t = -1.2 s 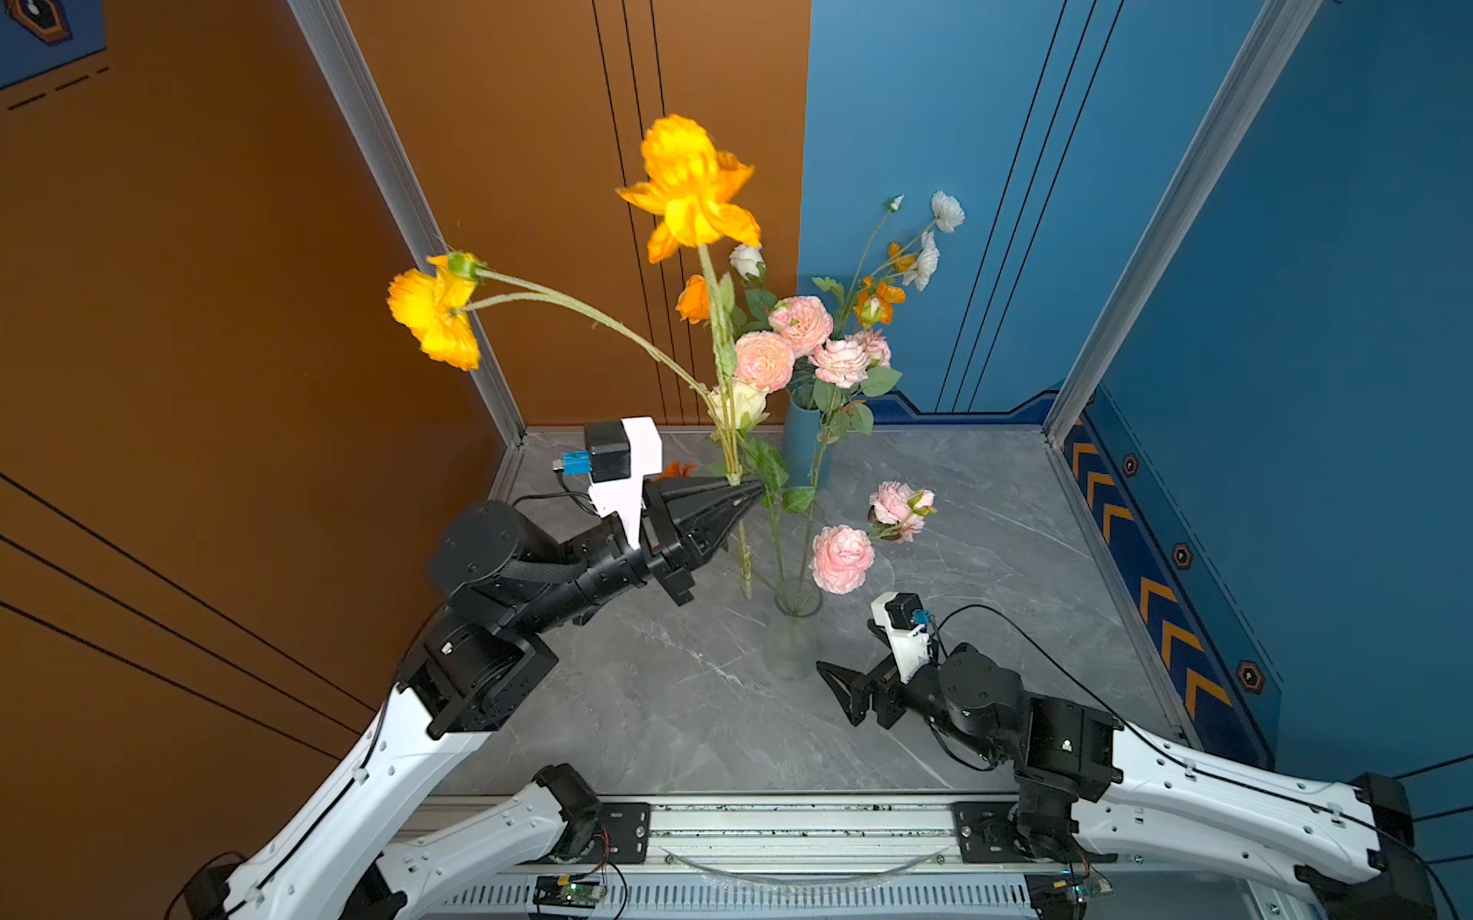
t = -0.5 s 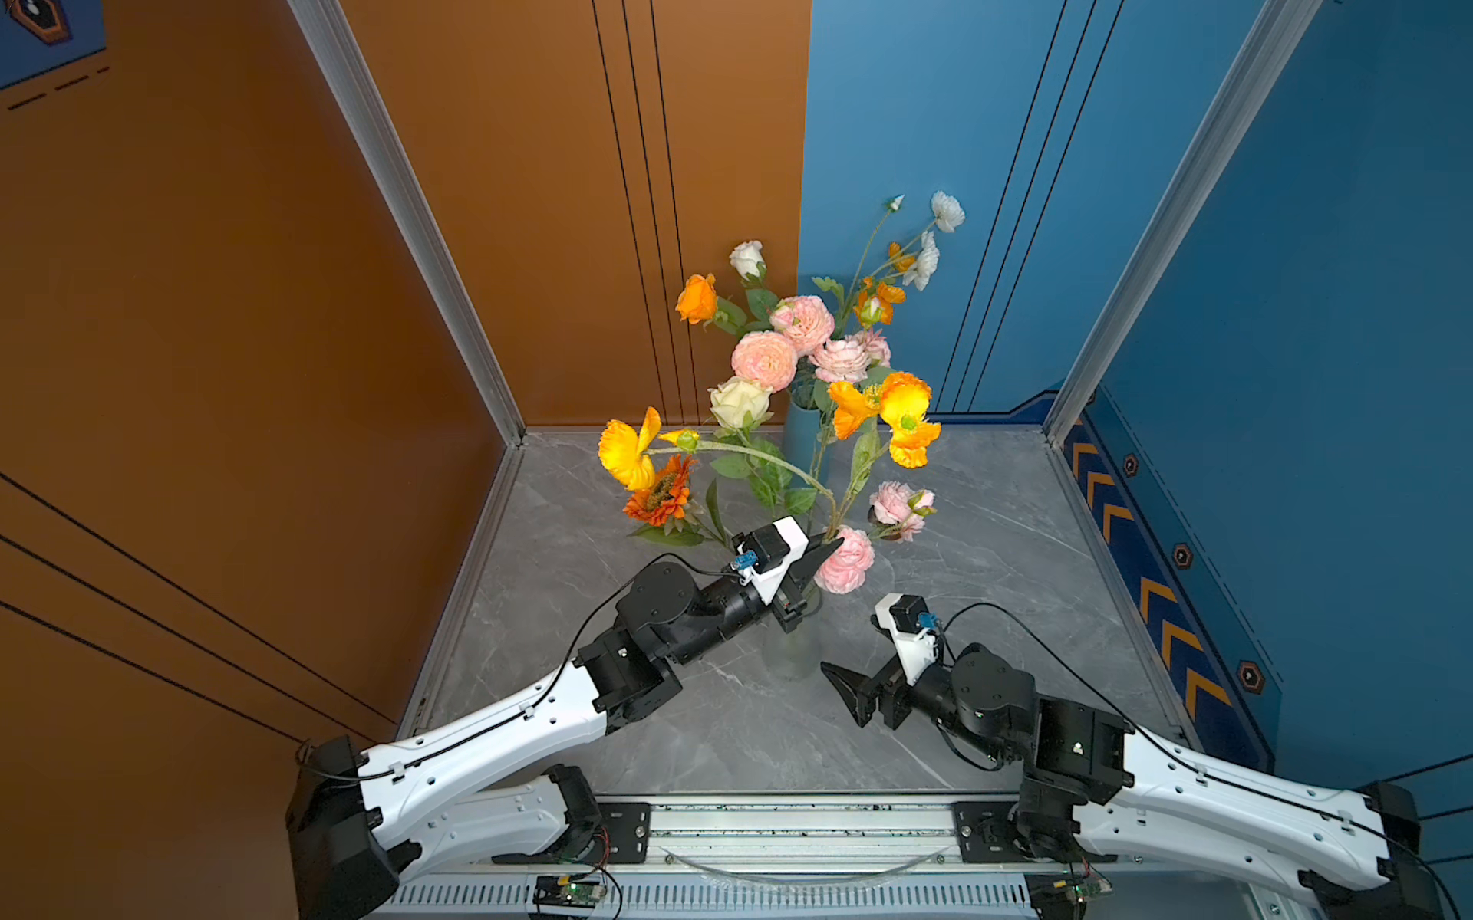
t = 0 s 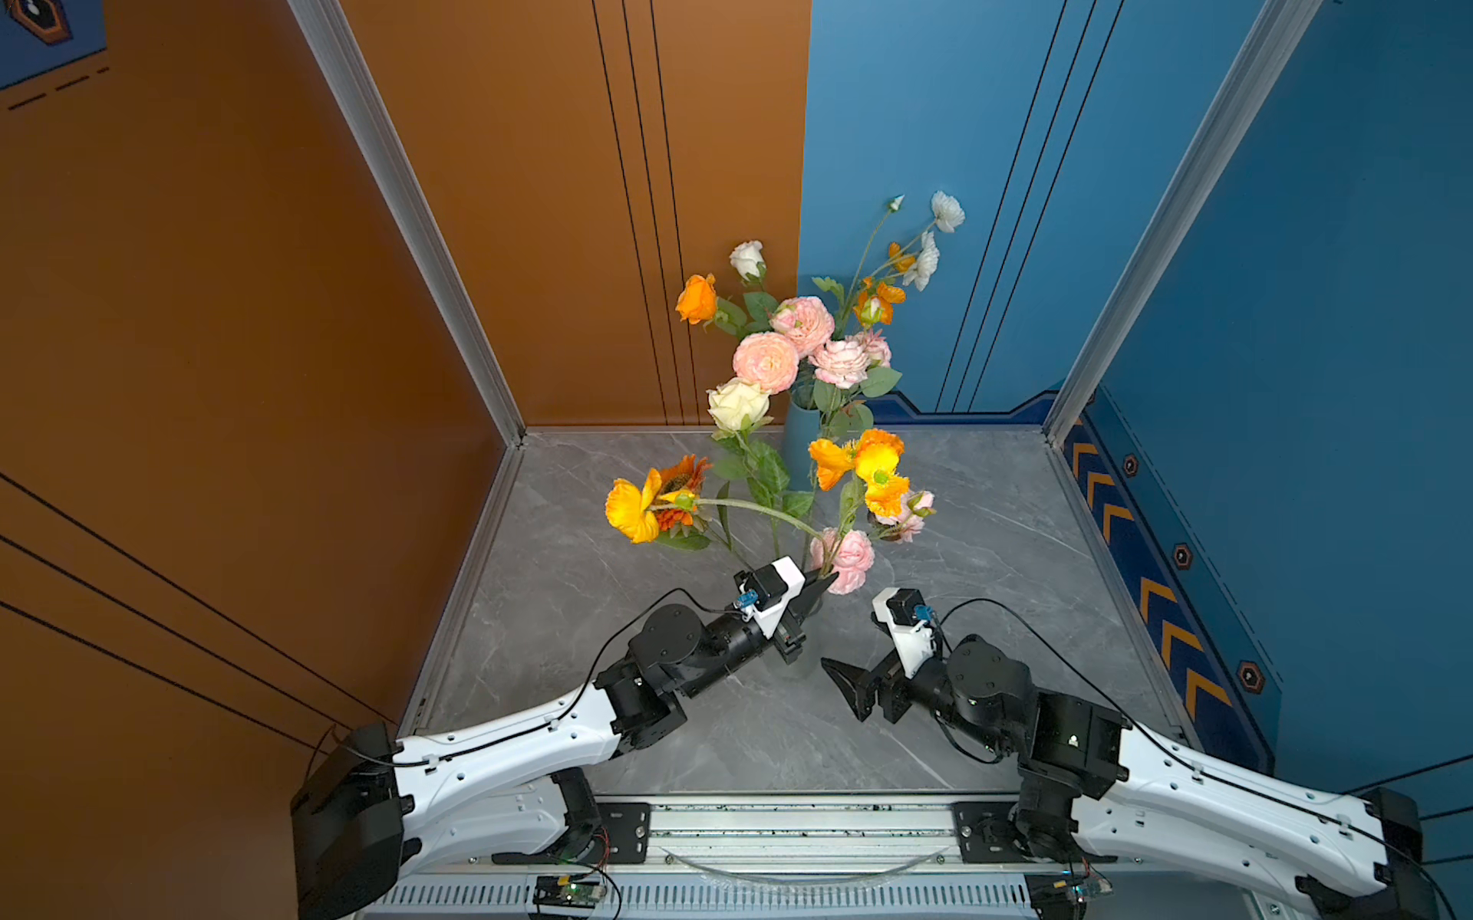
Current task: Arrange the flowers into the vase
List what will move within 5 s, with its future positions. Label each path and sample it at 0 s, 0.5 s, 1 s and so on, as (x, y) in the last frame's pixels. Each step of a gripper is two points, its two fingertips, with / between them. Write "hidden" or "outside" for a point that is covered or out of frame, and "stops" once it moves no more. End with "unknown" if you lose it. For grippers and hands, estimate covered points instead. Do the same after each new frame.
yellow poppy stem: (787, 501) (778, 534) (773, 600) (767, 647) (785, 639) (831, 657) stops
robot's left gripper: (834, 570)/(837, 574) (824, 586)/(827, 590) (815, 587)/(829, 605) (802, 579)/(817, 597) (810, 586)/(815, 592) (778, 562)/(827, 616) (772, 582)/(810, 647) (740, 602)/(779, 667) (602, 586)/(670, 598) (505, 623)/(565, 602) (577, 565)/(635, 566)
robot's right gripper: (823, 662)/(871, 619) (825, 656)/(873, 612) (830, 648)/(880, 605) (832, 645)/(882, 603) (831, 644)/(880, 603) (834, 638)/(884, 599) (846, 633)/(896, 597) (877, 630)/(928, 601) (939, 612)/(1000, 611) (1017, 593)/(1077, 621) (983, 574)/(1037, 591)

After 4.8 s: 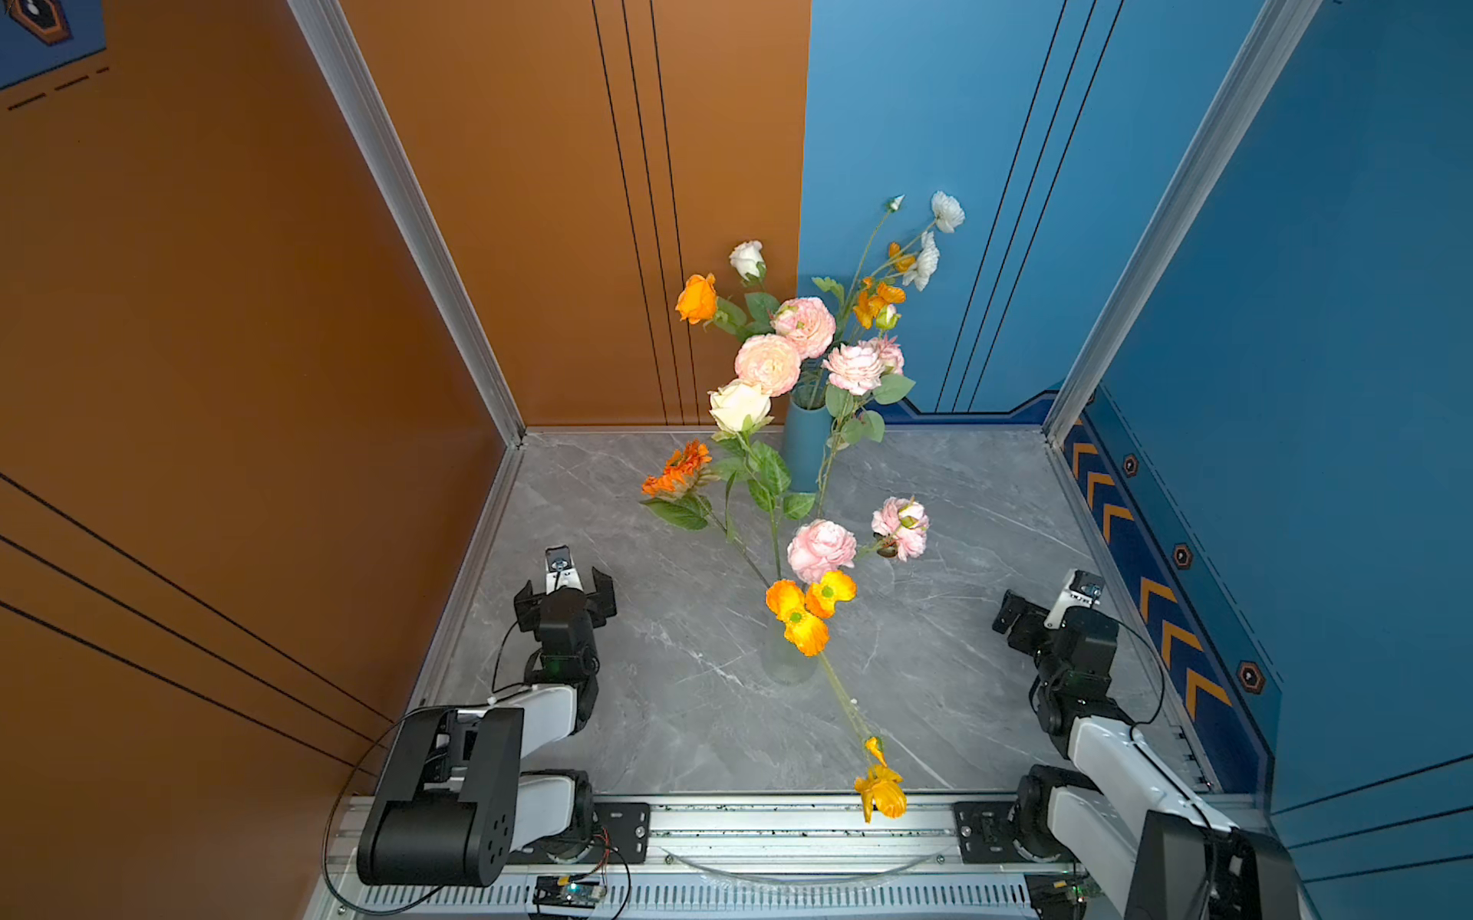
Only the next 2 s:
robot's left gripper: (534, 584)/(594, 572) (571, 564)/(627, 560) (568, 561)/(625, 555) stops
robot's right gripper: (1008, 594)/(1067, 617) (953, 562)/(1006, 568) (951, 547)/(1007, 552) stops

